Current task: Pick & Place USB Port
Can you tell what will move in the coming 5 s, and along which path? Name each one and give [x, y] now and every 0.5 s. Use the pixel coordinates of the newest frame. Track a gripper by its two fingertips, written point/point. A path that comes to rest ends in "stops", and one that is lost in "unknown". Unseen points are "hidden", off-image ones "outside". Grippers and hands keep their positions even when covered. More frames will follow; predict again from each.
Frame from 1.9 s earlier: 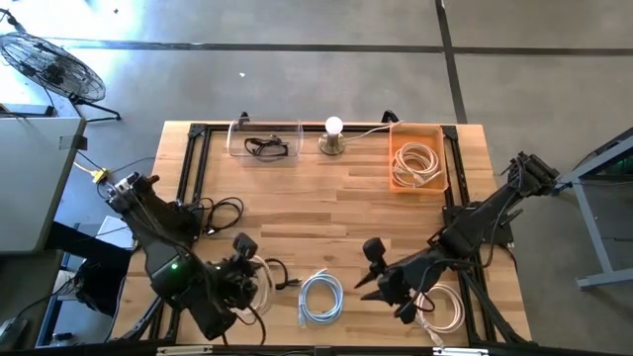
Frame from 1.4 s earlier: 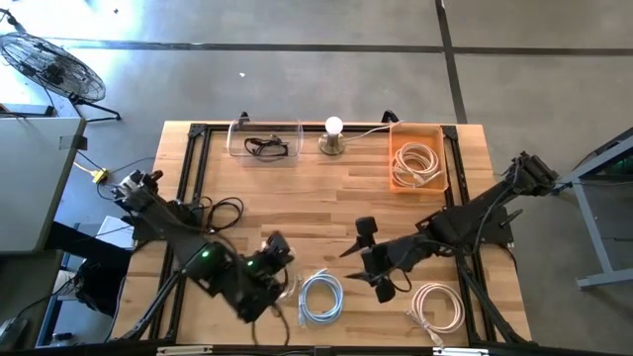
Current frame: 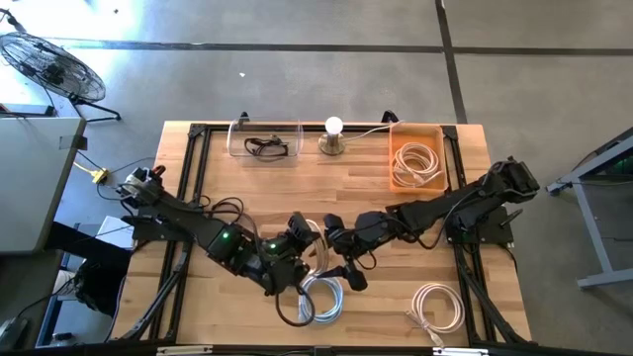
white coiled cable: [312, 249] [311, 242] [309, 237] [308, 235] [308, 234] [309, 232] [344, 190] [379, 161] [402, 154] [416, 151] [415, 153]
robot's left gripper: [320, 232]/[320, 233] [322, 230]/[322, 231] [321, 223]/[318, 229] [302, 231]/[300, 236] [309, 232]/[305, 238] [306, 245]/[300, 251] [283, 246]/[277, 253] [274, 258]/[267, 266] [270, 255]/[264, 263] stops
robot's right gripper: [319, 279]/[311, 259] [318, 268]/[317, 265] [319, 262]/[318, 260] [321, 250]/[321, 247] [321, 254]/[320, 251] [322, 254]/[321, 252] [341, 222]/[342, 219] [391, 161]/[393, 160] [420, 160]/[421, 158] [421, 175]/[423, 173] [407, 174]/[416, 165]

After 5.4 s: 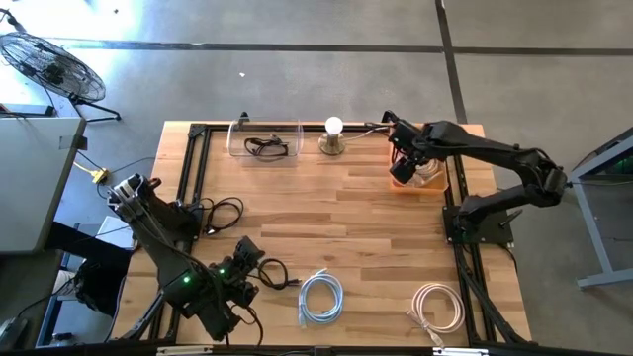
black coiled cable: [275, 274] [275, 274] [275, 274] [275, 274] [275, 274] [275, 274] [282, 260] [276, 219] [254, 156] [248, 139] [250, 146]
robot's left gripper: [266, 253]/[260, 262] [254, 259]/[247, 267] [271, 272]/[264, 280] [273, 279]/[265, 288] [265, 283]/[257, 293] [266, 278]/[259, 288] [273, 269]/[273, 270] [264, 225]/[263, 226] [249, 161]/[249, 162] [240, 142]/[240, 142] [249, 151]/[249, 153]
robot's right gripper: [407, 165]/[417, 155] [379, 180]/[387, 168] [361, 204]/[364, 189] [362, 214]/[365, 197] [362, 213]/[365, 197] [362, 212]/[366, 196] [361, 213]/[364, 196] [354, 217]/[359, 201] [355, 221]/[359, 205] stops

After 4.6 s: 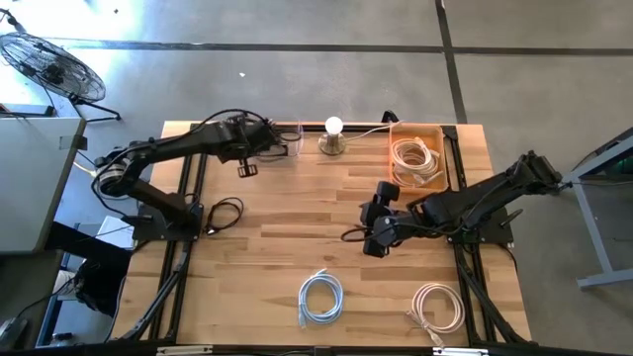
robot's left gripper: [246, 143]/[246, 144] [250, 149]/[251, 153] [255, 132]/[258, 144] [283, 201]/[278, 214] [304, 260]/[299, 274] [309, 263]/[307, 276] [314, 271]/[311, 283] [313, 277]/[311, 289] [315, 281]/[313, 293] [315, 279]/[315, 279] [314, 276]/[314, 276]
robot's right gripper: [356, 224]/[360, 208] [356, 225]/[360, 208] [356, 224]/[360, 208] [364, 224]/[369, 208] [366, 229]/[371, 212] stops

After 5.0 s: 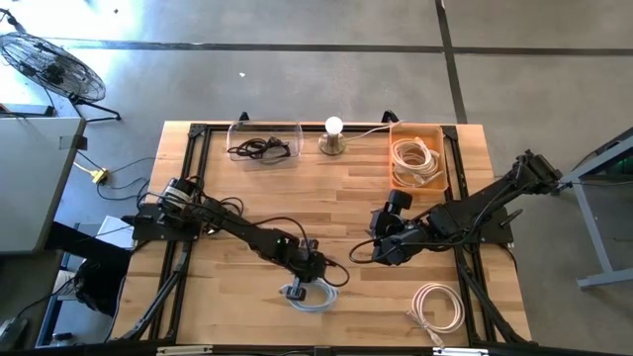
light blue coiled cable: [310, 293] [303, 282] [297, 281] [298, 286] [299, 291] [300, 291] [300, 291] [300, 291] [298, 279] [316, 250] [350, 255]
robot's left gripper: [314, 276]/[314, 276] [307, 264]/[307, 264] [306, 264]/[306, 264] [301, 273]/[301, 273] [300, 268]/[300, 268] [302, 271]/[302, 271] [303, 270]/[301, 274] [303, 267]/[299, 277] [302, 270]/[300, 275] [330, 225]/[327, 229] [361, 228]/[358, 232]
robot's right gripper: [367, 230]/[373, 214] [367, 230]/[372, 214] [362, 242]/[364, 225] [359, 246]/[360, 230] [359, 246]/[360, 230] [359, 247]/[361, 230] [359, 247]/[361, 230] [360, 247]/[361, 230] [360, 247]/[362, 230] [365, 259]/[364, 240] [393, 275]/[393, 254]

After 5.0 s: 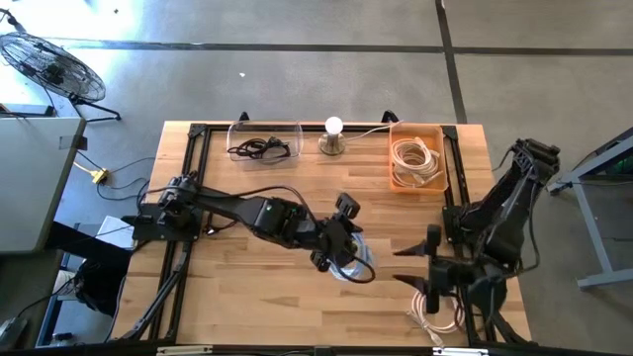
light blue coiled cable: [350, 255] [349, 283] [350, 310] [351, 319] [350, 318] [349, 315] [352, 295] [354, 284] [354, 207] [374, 165] [398, 137]
robot's left gripper: [361, 228]/[358, 232] [370, 260]/[367, 264] [372, 310]/[368, 313] [376, 295]/[372, 298] [374, 296]/[371, 299] [373, 295]/[369, 299] [378, 279]/[366, 292] [351, 223]/[344, 244] [299, 197]/[297, 217] [288, 201]/[286, 218] [288, 204]/[284, 220]
robot's right gripper: [393, 275]/[393, 254] [376, 287]/[379, 276] [364, 298]/[367, 290] [357, 324]/[358, 321] [348, 318]/[350, 313] [334, 305]/[334, 299] [337, 287]/[337, 286] [342, 280]/[342, 279] [337, 224]/[337, 223] [377, 115]/[377, 115] [389, 133]/[390, 133]

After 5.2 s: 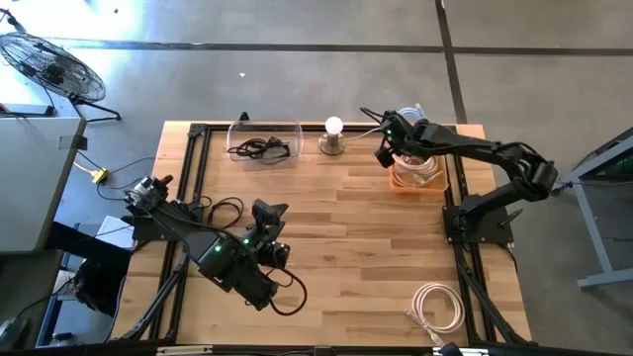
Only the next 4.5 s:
light blue coiled cable: [408, 126] [413, 141] [414, 149] stops
robot's right gripper: [395, 142]/[396, 142] [400, 154]/[404, 152] [393, 148]/[403, 141] [418, 204]/[426, 196] [428, 271]/[434, 261] [425, 312]/[425, 301] [430, 306]/[429, 294] [429, 301]/[427, 289] [418, 302]/[418, 290] [412, 299]/[412, 288]

